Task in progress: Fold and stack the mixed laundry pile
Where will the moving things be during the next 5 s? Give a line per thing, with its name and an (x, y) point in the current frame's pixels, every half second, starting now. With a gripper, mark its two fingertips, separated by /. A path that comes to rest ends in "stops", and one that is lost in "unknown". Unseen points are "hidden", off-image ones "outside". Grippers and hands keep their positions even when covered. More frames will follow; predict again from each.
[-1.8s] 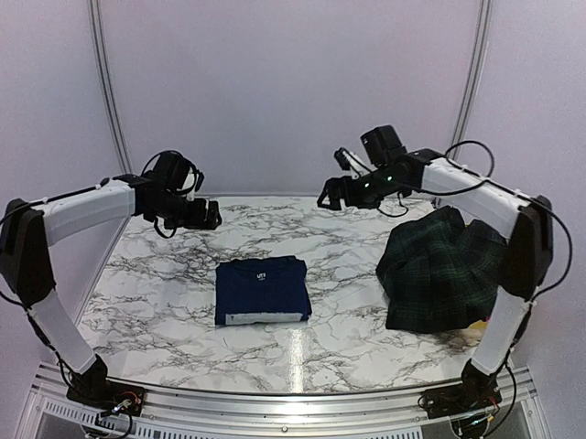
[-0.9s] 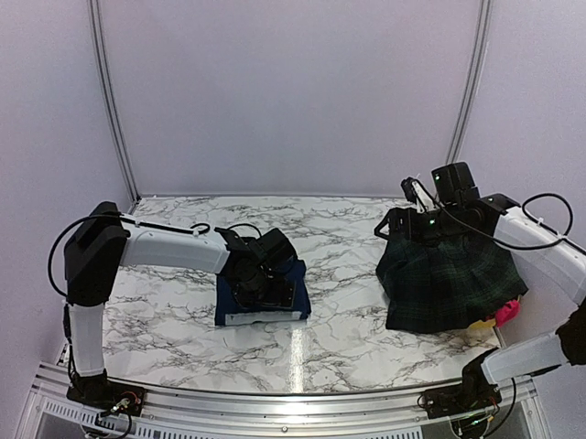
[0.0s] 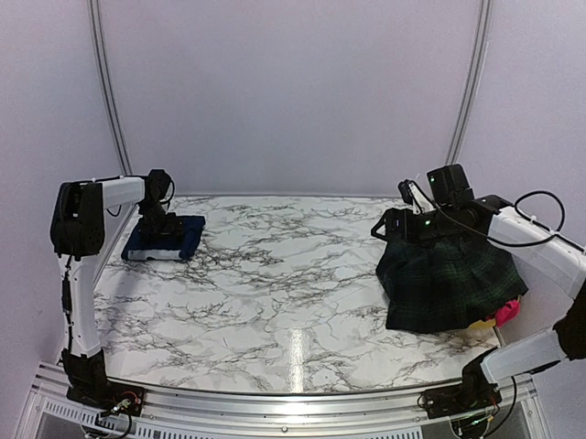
folded navy t-shirt: (164, 238) (163, 238) (163, 239) (164, 233) (166, 227) (167, 225) (167, 225) (166, 223) (165, 222) (163, 220) (160, 219)
dark green plaid skirt: (446, 273) (446, 273) (446, 273) (446, 273) (446, 273) (437, 250) (422, 211) (432, 248) (441, 272) (447, 277) (447, 270)
yellow laundry basket with clothes: (469, 280) (469, 280) (469, 280) (469, 280) (469, 280) (456, 262) (435, 230) (450, 257) (462, 275) (468, 280) (469, 280)
robot's left gripper: (152, 241)/(179, 239) (143, 257)/(174, 255) (160, 267)/(189, 264) (151, 247)/(178, 244) (193, 230)/(222, 230) (198, 225)/(227, 225) (160, 246)/(187, 241) (153, 245)/(178, 239) (152, 245)/(177, 240) (145, 245)/(170, 239) (137, 245)/(162, 238)
robot's right gripper: (373, 231)/(401, 237) (369, 227)/(396, 231) (376, 223)/(403, 230) (385, 220)/(411, 229) (418, 234)/(450, 241) (435, 251)/(438, 251) (421, 189)/(423, 190) (411, 188)/(412, 188) (431, 252)/(450, 250) (429, 235)/(447, 234) (434, 232)/(434, 232)

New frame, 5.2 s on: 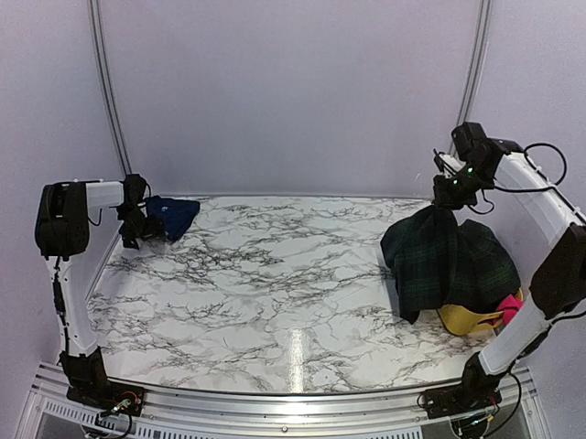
dark green plaid skirt: (446, 262) (443, 239) (435, 274) (435, 274) (435, 274) (435, 260) (433, 206) (352, 177) (279, 222) (266, 256) (267, 256)
robot's left gripper: (139, 246)/(164, 240) (156, 239)/(177, 233) (174, 229)/(191, 222) (185, 211)/(210, 203) (192, 218)/(217, 212) (191, 216)/(217, 210) (191, 213)/(217, 207) (185, 205)/(210, 197) (176, 226)/(203, 221) (170, 232)/(195, 227) (184, 241)/(207, 242)
robot's right gripper: (437, 206)/(438, 206) (445, 166)/(445, 166) (429, 91)/(429, 91) (399, 173)/(422, 175) (408, 229)/(426, 223) (430, 210)/(431, 210) (451, 146)/(451, 146) (358, 47)/(358, 47) (368, 261)/(390, 261) (307, 211)/(327, 210) (290, 256)/(312, 250)

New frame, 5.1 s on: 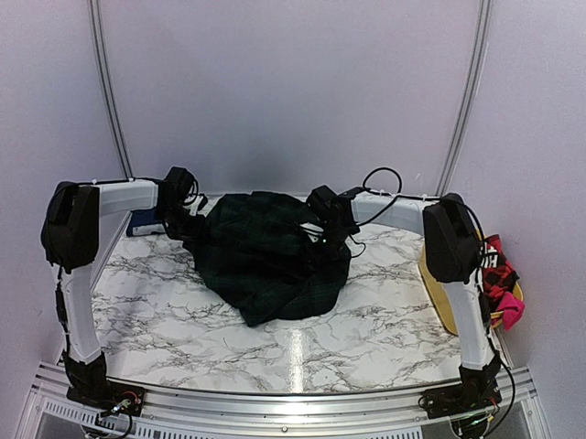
dark green plaid skirt: (267, 256) (275, 255) (283, 253) (289, 252) (289, 252) (288, 252) (285, 214) (282, 175) (281, 164) (282, 178) (284, 194)
robot's left gripper: (191, 239)/(209, 241) (209, 199)/(209, 199) (212, 236)/(212, 236) (208, 251)/(208, 251) (210, 249)/(210, 249) (209, 251)/(209, 251) (187, 287)/(200, 287) (202, 202)/(202, 202) (189, 108)/(189, 108) (251, 124)/(251, 124) (239, 130)/(239, 130)
robot's right gripper: (303, 274)/(322, 267) (338, 213)/(338, 213) (338, 239)/(346, 234) (355, 258)/(368, 253) (342, 258)/(356, 261) (335, 256)/(335, 256) (341, 255)/(341, 255) (347, 177)/(347, 177) (374, 92)/(374, 92) (332, 120)/(333, 120) (345, 143)/(345, 143)

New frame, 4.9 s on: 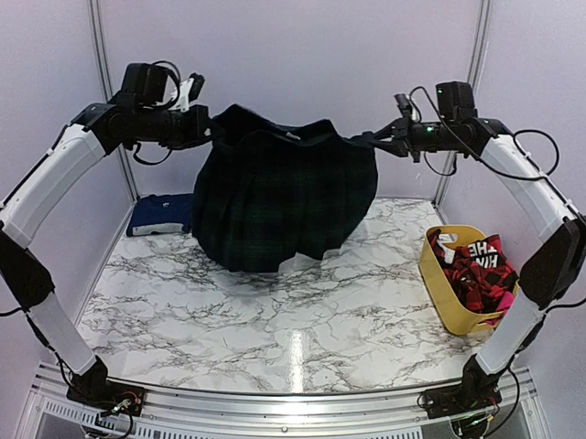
dark green plaid skirt: (283, 190) (289, 221) (297, 197) (289, 226) (284, 240) (283, 241) (291, 270) (291, 287) (288, 288) (283, 280) (282, 278)
robot's left gripper: (222, 133)/(222, 133) (235, 126)/(235, 126) (229, 113)/(229, 113) (212, 176)/(216, 175) (177, 240)/(205, 239) (224, 246)/(241, 247) (250, 312)/(261, 318) (241, 267)/(268, 271) (216, 314)/(227, 320) (253, 314)/(268, 324) (231, 314)/(246, 335)
robot's right gripper: (366, 142)/(367, 142) (345, 135)/(346, 135) (361, 113)/(361, 114) (371, 167)/(373, 172) (374, 222)/(390, 231) (319, 251)/(330, 254) (351, 277)/(363, 279) (345, 240)/(357, 240) (324, 285)/(338, 284) (314, 257)/(330, 254) (350, 291)/(368, 293)

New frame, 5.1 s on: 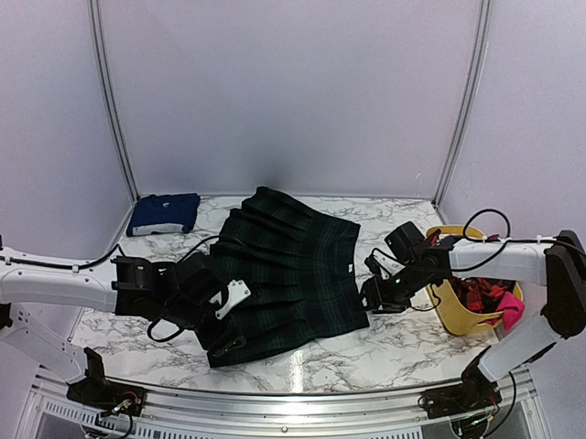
dark green plaid skirt: (282, 278) (282, 278) (286, 281) (287, 282) (287, 280) (288, 278) (279, 279) (273, 278) (279, 273) (274, 277) (259, 283)
robot's left gripper: (230, 321)/(244, 344) (236, 347)/(241, 359) (235, 329)/(235, 329) (225, 316)/(225, 316) (236, 296)/(236, 296) (233, 284)/(233, 284) (218, 268)/(218, 268) (209, 222)/(209, 222) (269, 220)/(269, 220) (234, 263)/(234, 263) (245, 198)/(245, 198)
robot's right gripper: (354, 308)/(372, 311) (362, 327)/(362, 327) (370, 323)/(370, 323) (360, 289)/(376, 284) (319, 349)/(339, 323) (321, 353)/(343, 326) (323, 332)/(323, 332) (308, 324)/(308, 324) (342, 295)/(342, 295) (315, 300)/(315, 300) (316, 302)/(316, 302)

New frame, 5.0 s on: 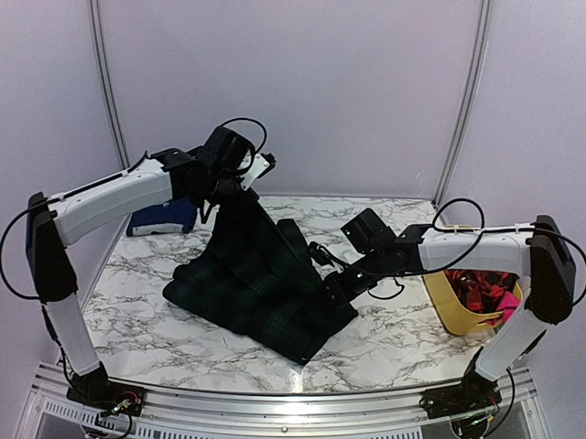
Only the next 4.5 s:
dark green plaid skirt: (259, 283) (271, 288) (271, 288) (272, 289) (272, 288) (270, 275) stops
robot's left gripper: (245, 198)/(245, 198) (257, 197)/(279, 220) (224, 190)/(256, 203) (216, 268)/(242, 275) (213, 283)/(232, 287) (225, 244)/(241, 247) (248, 253)/(273, 259) (260, 292)/(279, 296) (265, 299)/(283, 302) (281, 297)/(281, 297)
robot's right gripper: (316, 302)/(316, 302) (328, 318)/(338, 317) (336, 307)/(345, 307) (341, 310)/(343, 310) (341, 301)/(351, 302) (306, 324)/(316, 326) (309, 299)/(319, 307) (294, 301)/(302, 310) (295, 306)/(295, 307) (293, 305)/(293, 305)

